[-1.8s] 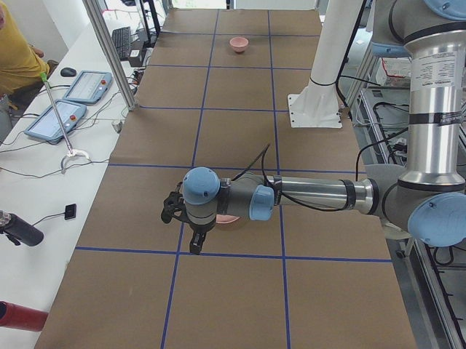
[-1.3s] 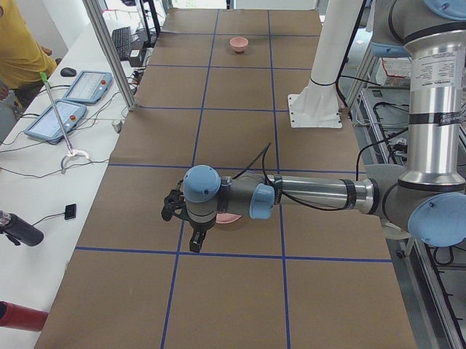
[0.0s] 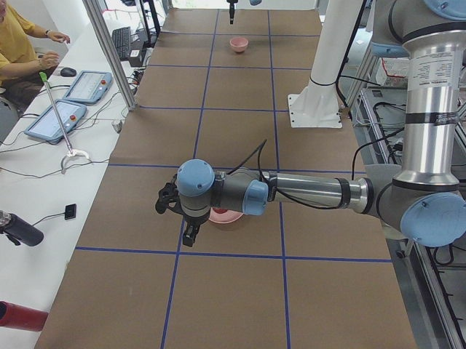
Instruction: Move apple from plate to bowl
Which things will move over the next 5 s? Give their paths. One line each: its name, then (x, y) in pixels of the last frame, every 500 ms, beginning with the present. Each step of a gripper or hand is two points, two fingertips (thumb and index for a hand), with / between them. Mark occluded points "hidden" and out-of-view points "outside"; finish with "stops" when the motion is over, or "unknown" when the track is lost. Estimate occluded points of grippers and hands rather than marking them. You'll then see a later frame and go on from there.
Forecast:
small pink bowl: (239, 44) (239, 44) (237, 48) (232, 59) (227, 70) (223, 81) (225, 92) (227, 103) stops
hand on the left: (55, 55)/(59, 57) (65, 63)/(69, 67) (72, 68)/(76, 73) stops
hand on the right: (63, 41)/(70, 41) (90, 35)/(96, 33) (109, 31)/(115, 28) (109, 31)/(116, 29) stops
robot's left gripper: (192, 240)/(202, 215) (192, 240)/(202, 216) (192, 241)/(202, 216) (193, 241)/(203, 216) (193, 242)/(203, 217) (193, 242)/(203, 217) (193, 242)/(203, 217) (193, 241)/(203, 216) (183, 224)/(195, 201) (189, 198)/(198, 179) (199, 191)/(207, 174)
robot's right gripper: (231, 27)/(231, 22) (237, 40)/(237, 36) (238, 45)/(238, 43) (237, 44)/(237, 44) (226, 53)/(226, 52) (225, 83)/(225, 83) (228, 98)/(228, 97) (226, 99)/(228, 96) (212, 79)/(216, 72) (214, 48)/(214, 40) (228, 19)/(225, 12)

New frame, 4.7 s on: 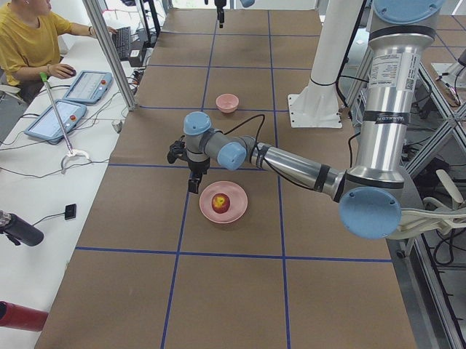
red and yellow apple: (221, 204) (221, 204) (221, 204) (221, 204) (221, 204) (221, 204) (221, 204) (221, 204) (221, 205) (221, 203) (223, 167)
robot's left gripper: (195, 193)/(203, 175) (202, 193)/(211, 176) (217, 203)/(225, 186) (221, 204)/(229, 187) (220, 205)/(228, 188) (218, 209)/(226, 192) (216, 213)/(223, 196) (213, 214)/(221, 197) (214, 214)/(221, 198) (215, 212)/(222, 197) (214, 188)/(220, 174)
robot's right gripper: (220, 32)/(218, 25) (234, 13)/(232, 7) (238, 12)/(235, 6) stops

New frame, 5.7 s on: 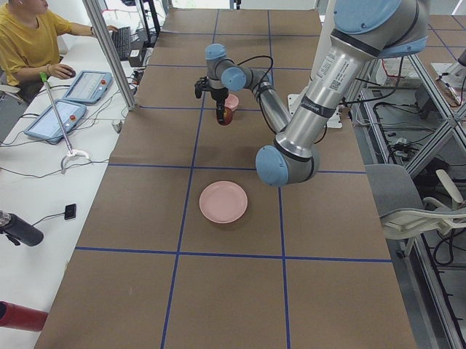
red and yellow apple: (225, 116) (226, 95) (227, 96) (227, 100) stops
robot's left gripper: (222, 123)/(223, 112) (226, 101)/(225, 92) (226, 103)/(225, 94) (228, 105)/(227, 96) (228, 106)/(227, 95) (226, 101)/(226, 90) (220, 118)/(222, 105) (201, 157)/(206, 140) (192, 214)/(201, 192) (191, 256)/(202, 230) (189, 257)/(200, 231)

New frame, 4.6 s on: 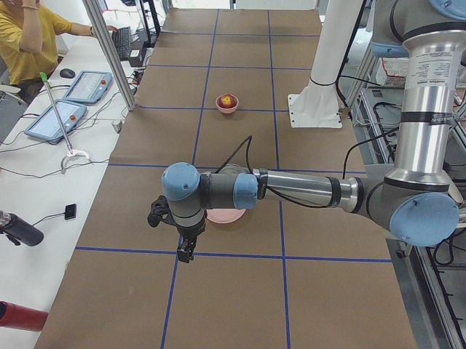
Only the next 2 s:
hand on the left: outside outside (66, 51)/(71, 54) (81, 51)/(85, 55) (95, 51)/(100, 56)

